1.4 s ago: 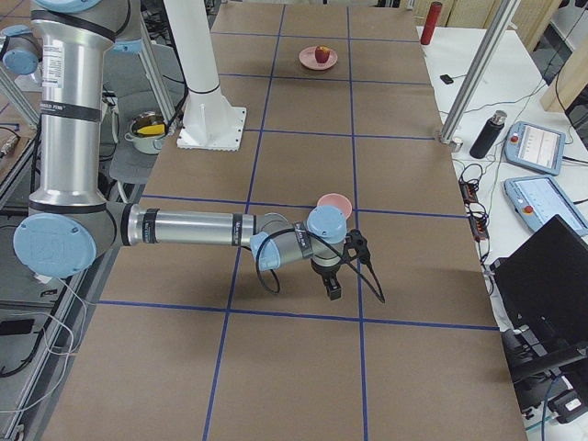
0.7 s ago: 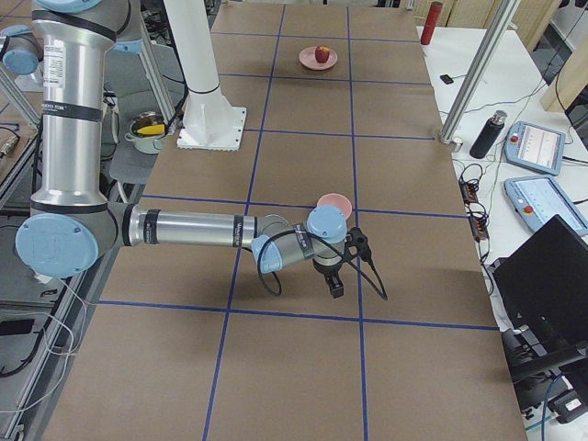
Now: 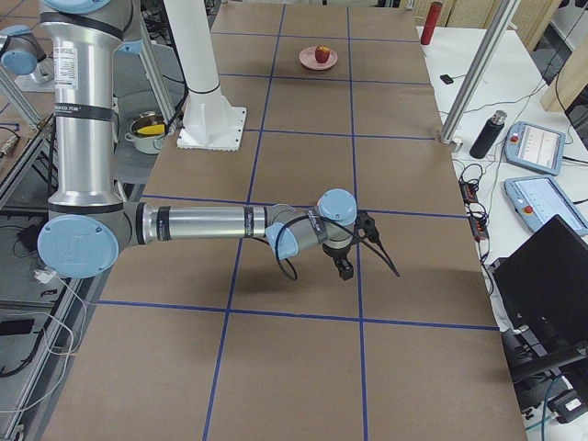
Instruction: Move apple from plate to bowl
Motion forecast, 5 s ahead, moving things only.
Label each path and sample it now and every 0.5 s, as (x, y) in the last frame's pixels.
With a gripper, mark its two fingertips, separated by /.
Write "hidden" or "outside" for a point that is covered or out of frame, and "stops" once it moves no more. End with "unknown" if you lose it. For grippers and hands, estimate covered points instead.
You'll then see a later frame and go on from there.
pink bowl: hidden hidden hidden (334, 209) (334, 209) (334, 208) (334, 206) (337, 176) (342, 138) (345, 121) (347, 123)
robot's left gripper: outside/(325, 3) outside/(325, 3) outside/(325, 4) outside/(325, 4) outside/(326, 4) outside/(326, 4) outside/(326, 4) outside/(326, 4) (326, 14)/(325, 21) (324, 26)/(323, 34) (322, 35)/(322, 44)
robot's right gripper: (329, 248)/(342, 274) (329, 221)/(339, 244) (328, 209)/(335, 232) (329, 209)/(336, 232) (331, 212)/(337, 235) (330, 214)/(335, 230) (332, 220)/(333, 221) (342, 192)/(342, 193) (341, 148)/(341, 148) (342, 128)/(342, 129) (345, 132)/(345, 132)

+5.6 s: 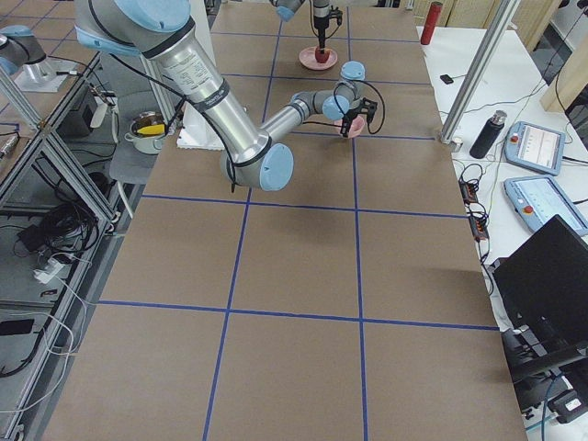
red apple: (322, 54) (322, 54) (322, 54) (323, 56) (325, 69) (328, 82) (331, 95) (341, 111) (348, 122) (348, 125) (349, 128)
robot's left gripper: (322, 42)/(322, 52) (323, 45)/(323, 54) (323, 46)/(323, 56) (322, 49)/(322, 57) (320, 46)/(320, 54) (320, 61)/(322, 70) (332, 94)/(336, 104) (345, 111)/(350, 122) (345, 118)/(349, 129) stops
robot's right gripper: (345, 135)/(345, 136) (347, 130)/(345, 139) (352, 124)/(346, 142) (350, 135)/(345, 154) (344, 159)/(341, 180) (337, 195)/(339, 217) (333, 226)/(339, 250) (330, 228)/(336, 253) stops

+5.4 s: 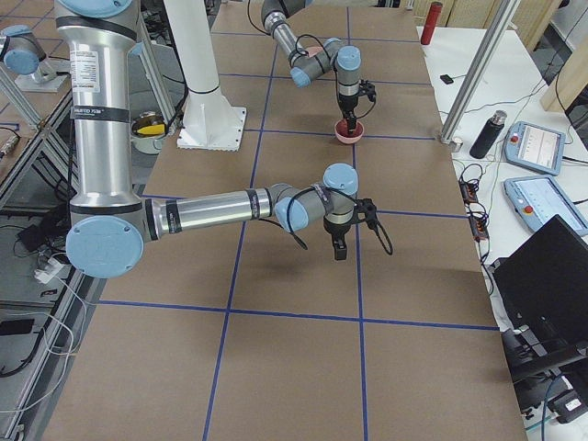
robot's left gripper: (346, 122)/(350, 133) (346, 121)/(351, 133) (346, 117)/(351, 129) (334, 84)/(335, 95) (335, 38)/(331, 49) (337, 9)/(331, 16) (335, 0)/(330, 6) outside/(334, 1) stops
robot's right gripper: (333, 232)/(338, 257) (333, 231)/(338, 256) (333, 231)/(339, 256) (336, 232)/(342, 258) (341, 236)/(347, 263) (342, 239)/(349, 267) stops

